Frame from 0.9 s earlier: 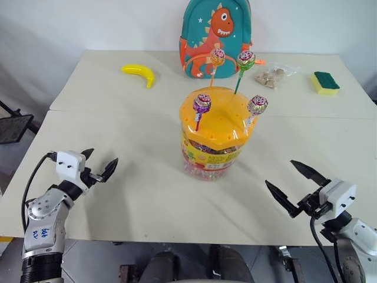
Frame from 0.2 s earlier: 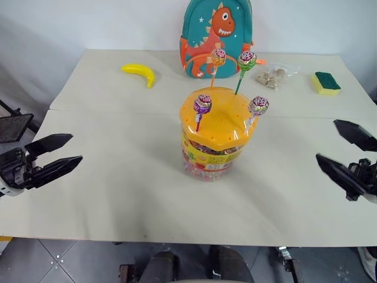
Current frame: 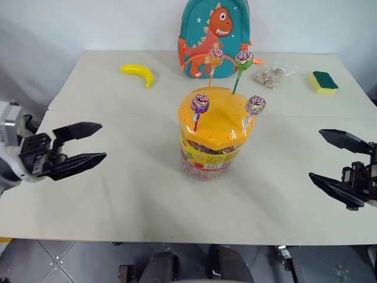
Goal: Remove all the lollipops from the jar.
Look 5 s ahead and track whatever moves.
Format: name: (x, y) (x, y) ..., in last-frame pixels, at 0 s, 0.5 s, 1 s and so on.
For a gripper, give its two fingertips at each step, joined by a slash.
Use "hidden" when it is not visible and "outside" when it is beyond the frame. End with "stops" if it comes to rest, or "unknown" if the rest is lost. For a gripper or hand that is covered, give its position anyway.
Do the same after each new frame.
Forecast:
purple lollipop: (201, 110) (201, 110) (203, 107) (110, 76) (74, 181) (79, 180) hidden hidden hidden (79, 180) (79, 180)
orange lollipop: (216, 62) (216, 62) (216, 62) (216, 62) (216, 62) (217, 62) (219, 62) (221, 62) (145, 57) (103, 145) (96, 165)
left gripper: (102, 126)/(107, 154) (193, 100)/(198, 137) (212, 109)/(214, 115) (120, 79)/(124, 81) (74, 176)/(78, 179) (77, 152)/(86, 161) (149, 109)/(156, 117) (220, 66)/(225, 74) (149, 61)/(151, 64) (104, 145)/(107, 147) (95, 151)/(107, 161)
right gripper: (319, 131)/(309, 174) (319, 118)/(303, 160) (316, 116)/(298, 157) (303, 110)/(291, 156) (293, 130)/(285, 174) (309, 134)/(299, 175) (328, 122)/(311, 157) (347, 110)/(323, 139) (330, 100)/(308, 133) (291, 116)/(279, 154) (284, 129)/(273, 162)

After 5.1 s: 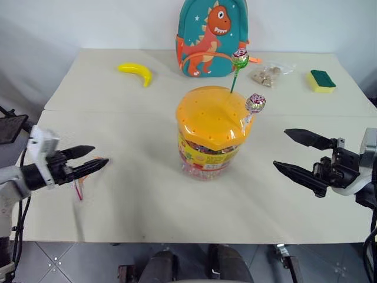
pink lollipop with white stick: (256, 110) (256, 110) (279, 95) (307, 141) (319, 172) (316, 175) (314, 177) stops
green lollipop: (244, 66) (244, 66) (244, 66) (244, 66) (244, 66) (244, 66) (243, 65) (261, 65) (334, 78) (333, 126) (332, 173)
left gripper: (95, 147)/(109, 160) (107, 124)/(114, 149) (124, 119)/(130, 153) (136, 128)/(140, 164) (142, 131)/(146, 168) (135, 123)/(142, 157) (129, 114)/(137, 147) (129, 112)/(137, 146) (142, 128)/(147, 164) (134, 131)/(143, 162) (127, 133)/(138, 160)
right gripper: (284, 131)/(273, 162) (242, 107)/(234, 143) (262, 94)/(263, 99) (298, 140)/(298, 144) (315, 164)/(310, 168) (283, 132)/(278, 137) (250, 101)/(247, 105) (249, 82)/(246, 87) (323, 87)/(320, 93) (329, 105)/(316, 119) (335, 123)/(312, 145)

